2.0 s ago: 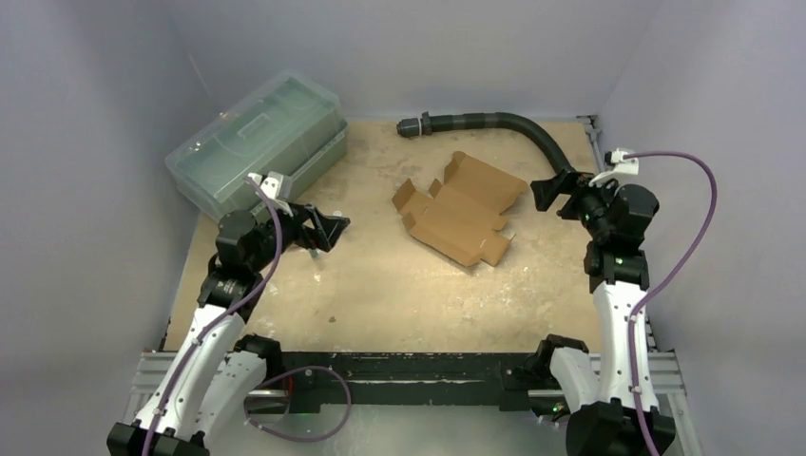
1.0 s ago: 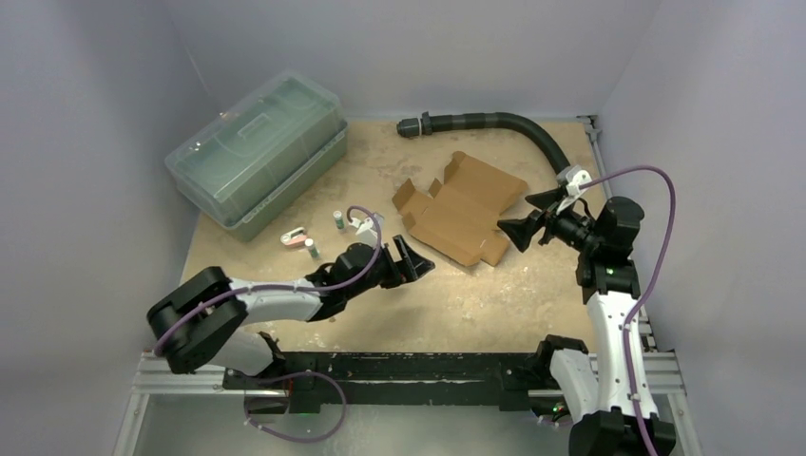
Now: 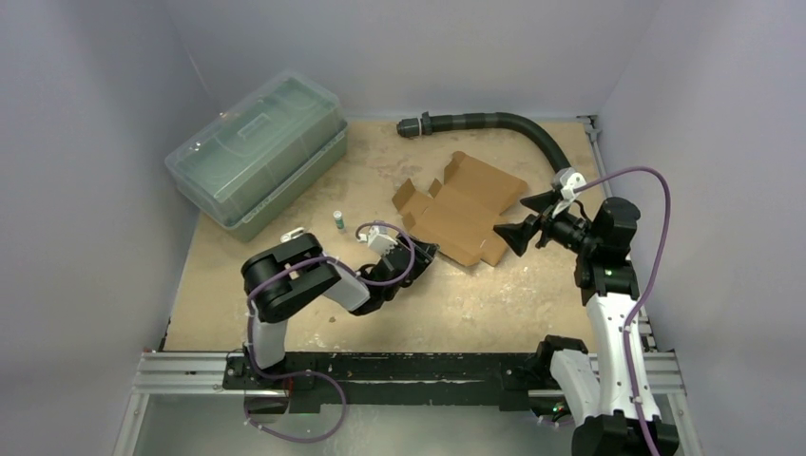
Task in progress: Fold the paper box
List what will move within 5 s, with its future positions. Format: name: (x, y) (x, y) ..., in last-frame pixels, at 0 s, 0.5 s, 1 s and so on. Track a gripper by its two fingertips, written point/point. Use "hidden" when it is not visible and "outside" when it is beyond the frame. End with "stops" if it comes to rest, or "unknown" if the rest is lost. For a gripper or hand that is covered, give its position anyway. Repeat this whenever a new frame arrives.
brown cardboard box blank: (460, 210) (462, 209) (462, 208) (466, 217) (467, 244) (468, 255) (470, 261) (467, 267) (455, 277) stops
robot's left gripper: (428, 253)/(437, 245) (438, 243)/(438, 242) (428, 230)/(429, 230) (429, 204)/(430, 205) (424, 210)/(425, 211) (428, 223)/(428, 223) (428, 227)/(429, 228) (426, 233)/(427, 234) (411, 212)/(423, 222) (407, 187)/(424, 200) (423, 207)/(444, 227)
robot's right gripper: (495, 225)/(520, 200) (492, 227)/(516, 201) (488, 242)/(508, 211) (487, 257)/(499, 218) (502, 219)/(517, 173) (495, 214)/(508, 178) (496, 202)/(508, 178) (500, 197)/(500, 197) (494, 211)/(495, 211) stops

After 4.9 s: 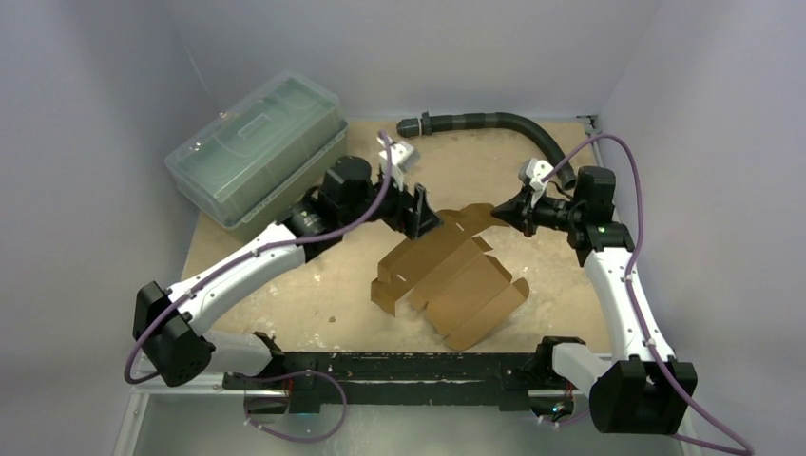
brown cardboard box blank: (451, 276) (450, 277) (451, 278) (451, 275) (448, 268) (446, 260) (447, 259) (449, 258) stops
robot's left gripper: (419, 202)/(441, 219) (415, 212)/(434, 233) (409, 237)/(419, 248) (415, 241)/(416, 242) (400, 248)/(401, 249) (395, 242)/(396, 242) (397, 245)/(398, 245) (394, 245)/(399, 248) (390, 188)/(421, 212) (405, 178)/(422, 211) (428, 168)/(435, 199)
robot's right gripper: (492, 211)/(492, 211) (491, 213)/(491, 212) (490, 213)/(491, 213) (490, 214)/(490, 213) (481, 227)/(497, 199) (479, 230)/(494, 207) (484, 239)/(491, 223) (491, 231)/(491, 230) stops

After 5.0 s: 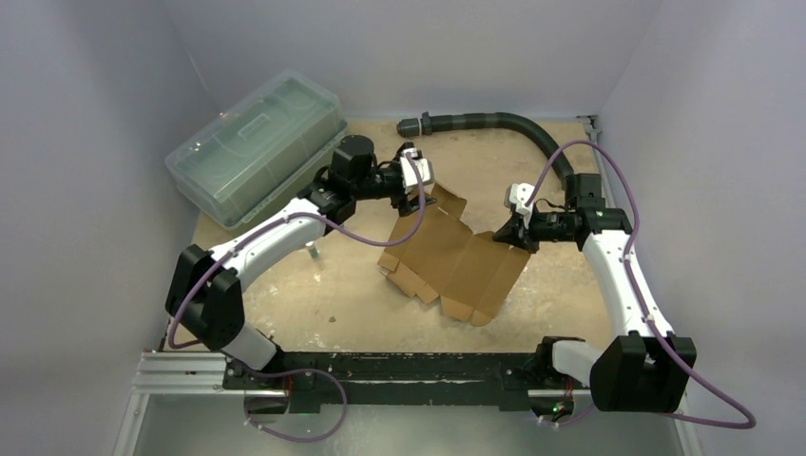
brown cardboard box blank: (453, 257) (452, 258) (457, 260) (471, 255) (485, 258) (485, 262) (484, 276) (484, 280) stops
robot's left gripper: (430, 170)/(436, 199) (446, 184)/(447, 194) (443, 193)/(443, 194) (450, 193)/(450, 194) (463, 203)/(463, 204) (463, 205)/(463, 206) (457, 196)/(463, 213) (391, 214)/(417, 241) (396, 256)/(416, 270) (410, 267)/(423, 276) (422, 270)/(430, 277)
robot's right gripper: (493, 237)/(493, 236) (492, 237)/(492, 236) (493, 231)/(493, 231) (486, 237)/(493, 214) (479, 209)/(481, 185) (470, 206)/(470, 204) (470, 212)/(470, 211) (473, 216)/(473, 216) stops

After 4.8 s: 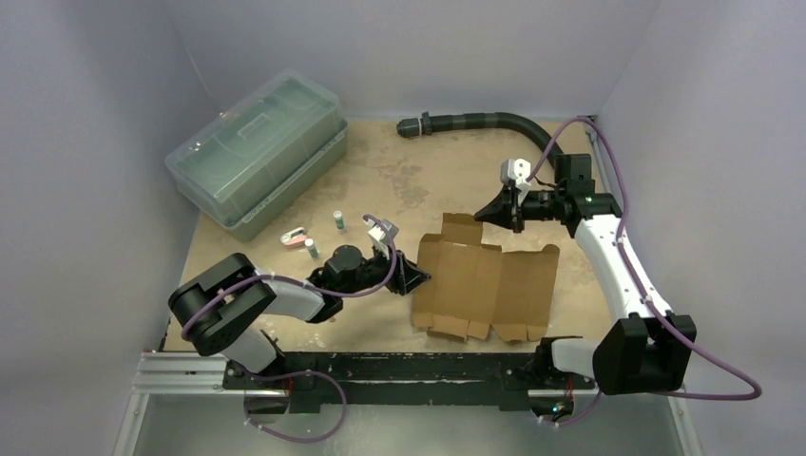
brown cardboard box blank: (485, 283) (486, 283) (480, 267) (469, 271) (469, 280) (469, 287) stops
robot's left gripper: (420, 266)/(430, 275) (429, 272)/(429, 272) (430, 243)/(431, 244) (433, 230)/(434, 231) (436, 237)/(437, 238) (439, 240)/(440, 241) (426, 237)/(434, 247) (372, 244)/(395, 262) (386, 262)/(402, 270) (401, 238)/(419, 252) (433, 238)/(442, 250)
robot's right gripper: (474, 216)/(475, 216) (475, 216)/(475, 215) (474, 227)/(477, 208) (479, 225)/(483, 188) (466, 229)/(465, 201) (462, 219)/(462, 218) (464, 224)/(464, 224) (467, 222)/(467, 221) stops

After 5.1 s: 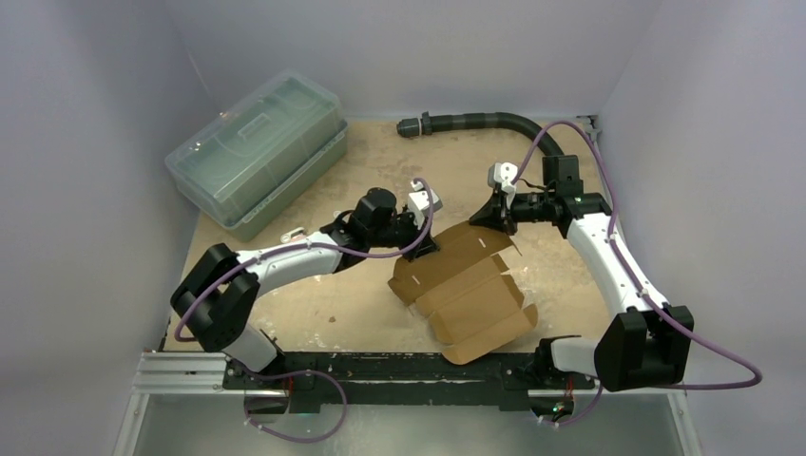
brown cardboard box blank: (463, 290) (445, 270) (413, 230) (417, 223) (431, 225) (442, 227) (443, 220) (454, 193) (500, 185) (504, 212) (504, 218)
robot's left gripper: (438, 246)/(439, 248) (399, 254)/(400, 254) (375, 226)/(375, 226) (379, 227)/(380, 228) (391, 226)/(391, 227) (390, 225)/(391, 226) (389, 221)/(389, 222) (375, 213)/(387, 223) (342, 215)/(374, 240) (423, 178)/(443, 222) (472, 191)/(486, 234)
robot's right gripper: (469, 221)/(469, 220) (489, 218)/(505, 190) (487, 209)/(503, 200) (484, 222)/(493, 207) (491, 217)/(501, 190) (496, 218)/(506, 194) (499, 213)/(503, 199) (507, 189)/(507, 188) (549, 182)/(549, 181) (550, 188)/(551, 187) (538, 193)/(538, 193)

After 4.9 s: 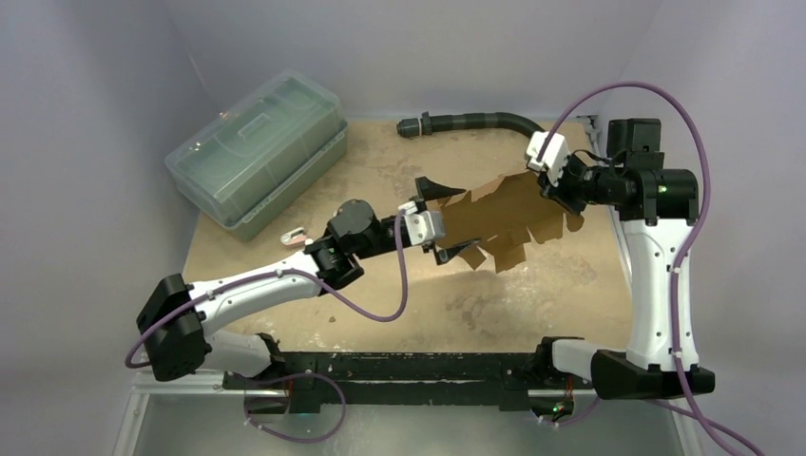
brown cardboard box blank: (504, 218) (503, 220) (495, 229) (485, 233) (488, 227) (488, 227) (482, 228) (475, 246) (470, 256) (469, 248) (463, 264)
robot's left gripper: (467, 191)/(480, 237) (481, 184)/(487, 195) (475, 195)/(476, 196) (454, 199)/(455, 200) (439, 193)/(454, 210) (356, 202)/(389, 221) (365, 230)/(397, 244) (374, 242)/(402, 256) (370, 248)/(398, 258) (366, 245)/(392, 252) (363, 252)/(388, 267)
robot's right gripper: (542, 192)/(542, 191) (534, 194)/(535, 193) (517, 209)/(519, 202) (499, 219)/(502, 205) (502, 211)/(502, 211) (515, 202)/(515, 202) (498, 202)/(498, 201) (487, 216)/(487, 216) (484, 229)/(484, 228) (487, 219)/(487, 218) (472, 239)/(472, 238)

